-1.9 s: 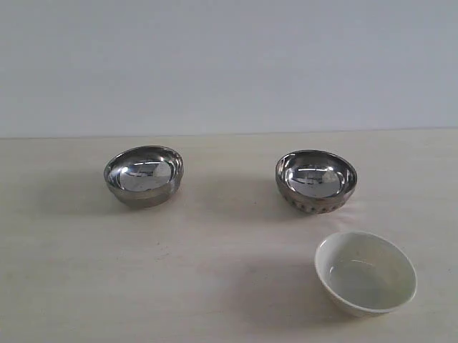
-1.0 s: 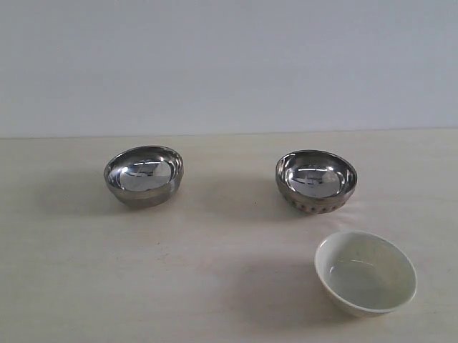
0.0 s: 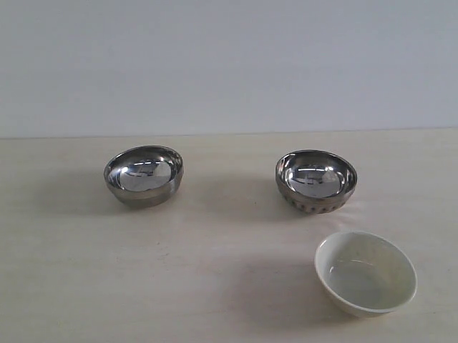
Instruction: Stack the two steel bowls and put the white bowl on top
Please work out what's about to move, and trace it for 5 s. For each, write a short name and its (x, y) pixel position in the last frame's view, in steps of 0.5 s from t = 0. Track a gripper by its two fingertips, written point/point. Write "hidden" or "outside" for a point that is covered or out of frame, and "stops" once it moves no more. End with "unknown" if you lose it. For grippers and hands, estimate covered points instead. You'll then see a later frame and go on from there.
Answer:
smooth steel bowl: (144, 177) (144, 177) (144, 177) (144, 177) (143, 177) (141, 177) (139, 179) (136, 190) (138, 172) (172, 208) (199, 247)
robot's left gripper: outside outside (14, 151)/(16, 151) (43, 159)/(99, 154) (94, 181)/(144, 177) (100, 188)/(150, 184) (113, 185)/(138, 182) (116, 184)/(137, 182) (112, 155)/(117, 154) (152, 187)/(158, 187) (173, 230)/(178, 231)

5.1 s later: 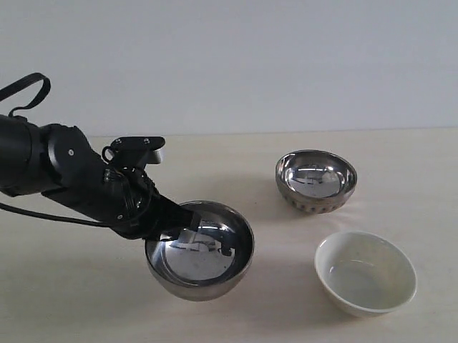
smooth steel bowl: (200, 251) (213, 256) (213, 266) stops
robot's left gripper: (175, 231)/(180, 232) (191, 236)/(196, 237) (191, 248)/(196, 249) (179, 227)/(213, 233) (186, 160)/(189, 161) (147, 133)/(150, 134) (50, 131)/(53, 132) outside outside stops

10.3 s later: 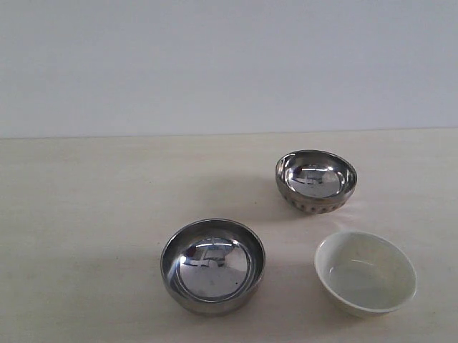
dimpled steel bowl: (316, 182) (316, 182) (316, 182) (316, 182) (316, 182) (316, 182) (316, 182) (316, 182) (307, 175) (296, 161) (239, 196)
robot's right gripper: outside outside outside outside outside (438, 135)/(455, 136) (358, 176)/(397, 181) (332, 181)/(366, 185) (332, 188)/(333, 188) (324, 153)/(324, 153) (261, 184)/(262, 184)

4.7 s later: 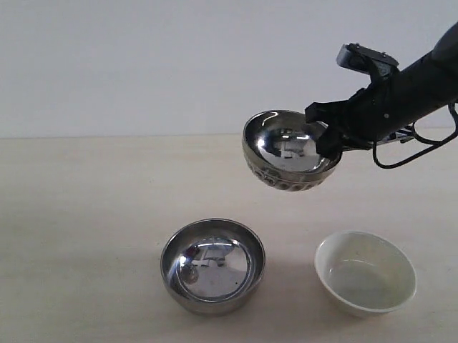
dimpled steel bowl: (291, 151) (213, 219) (218, 240) (212, 244) (213, 248) (216, 252) (219, 253) (218, 252) (218, 252) (218, 257) (219, 258)
robot's right gripper: (317, 149)/(317, 149) (243, 205)/(243, 205) (250, 224)/(251, 224) (244, 228)/(245, 228) (245, 232)/(246, 232) (235, 232)/(254, 230) (225, 219)/(249, 216) (227, 193)/(228, 192) (250, 223)/(250, 223) (254, 228)/(254, 228) (206, 222)/(206, 222)

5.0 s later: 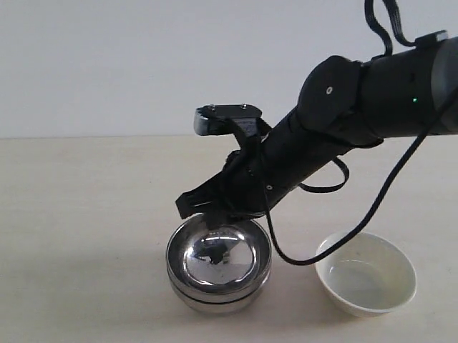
white bowl: (366, 274) (366, 274) (366, 274) (366, 274) (366, 273) (370, 272) (379, 269) (379, 269) (376, 268) (360, 262) (343, 244)
robot's right gripper: (206, 222)/(206, 222) (191, 275)/(191, 275) (187, 251)/(187, 251) (363, 178)/(363, 178) (399, 241)/(400, 241) (363, 264)/(397, 259) (358, 259)/(391, 255) (403, 237)/(438, 226) (390, 285)/(423, 276) (386, 277)/(393, 276) (371, 239)/(371, 239)

